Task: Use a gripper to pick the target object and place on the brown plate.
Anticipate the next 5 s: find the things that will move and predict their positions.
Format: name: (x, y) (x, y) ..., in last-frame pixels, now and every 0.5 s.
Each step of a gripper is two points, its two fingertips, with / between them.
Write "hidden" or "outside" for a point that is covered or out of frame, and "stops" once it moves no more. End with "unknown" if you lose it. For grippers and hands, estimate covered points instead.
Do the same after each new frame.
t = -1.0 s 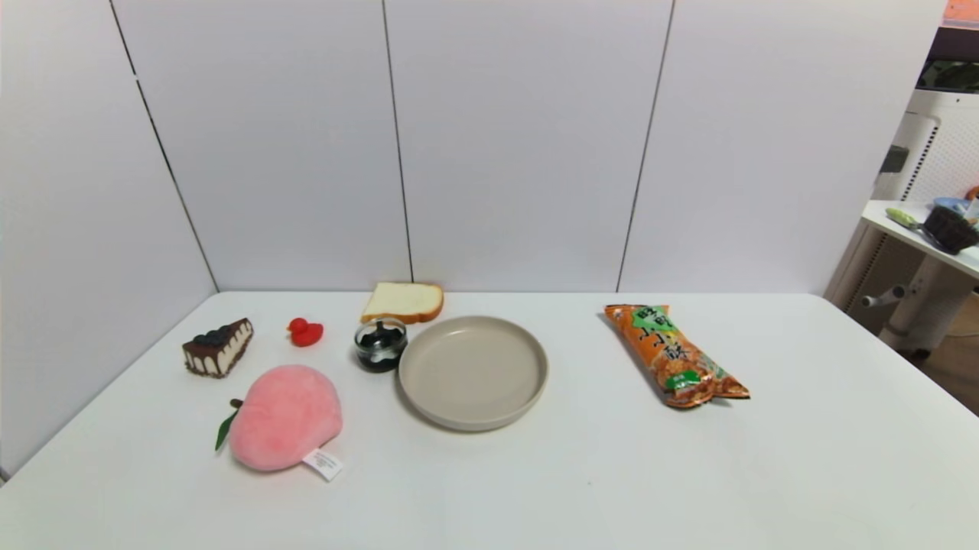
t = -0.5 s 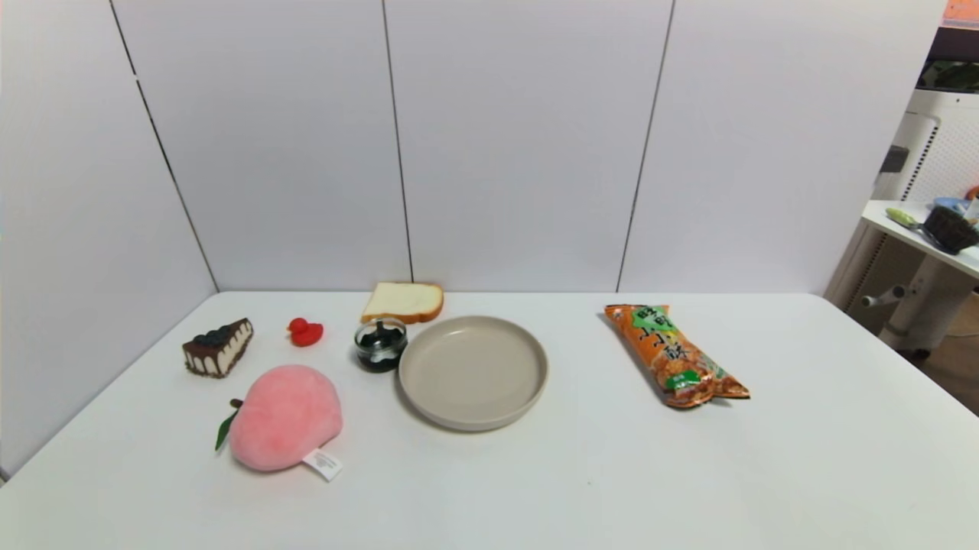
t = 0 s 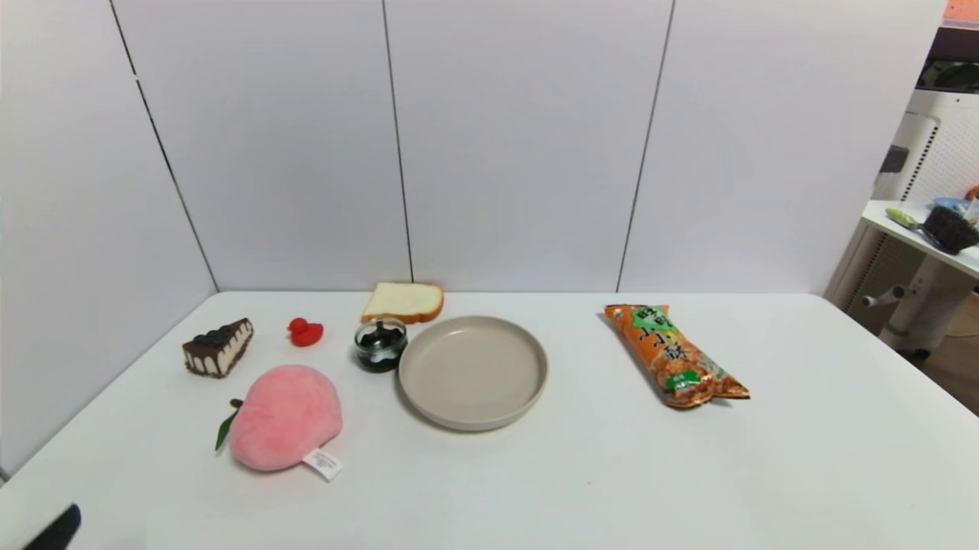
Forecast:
chocolate cake slice: (217, 348) (217, 348) (217, 348) (217, 348) (217, 348) (217, 348) (217, 348) (218, 345) (236, 315) (341, 285) (439, 322)
black robot gripper: (80, 513)/(73, 506) (87, 224)/(85, 216) (196, 280)/(191, 275) (223, 321)/(216, 315) (233, 339)/(212, 326) (238, 347)/(203, 332) (241, 352)/(196, 336) (238, 349)/(198, 334) (255, 322)/(216, 306) (358, 294)/(322, 280) (453, 333)/(421, 316)

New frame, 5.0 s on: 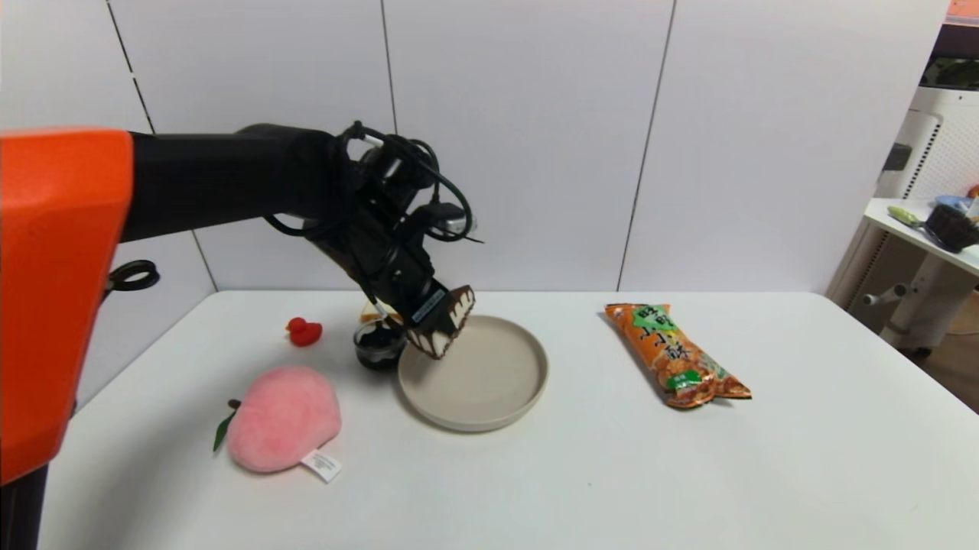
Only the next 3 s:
chocolate cake slice: (439, 322) (479, 355) stops
black robot gripper: (453, 333)/(421, 316) (484, 363)/(455, 348) (422, 394)/(398, 382) (177, 506)/(137, 502) outside outside outside

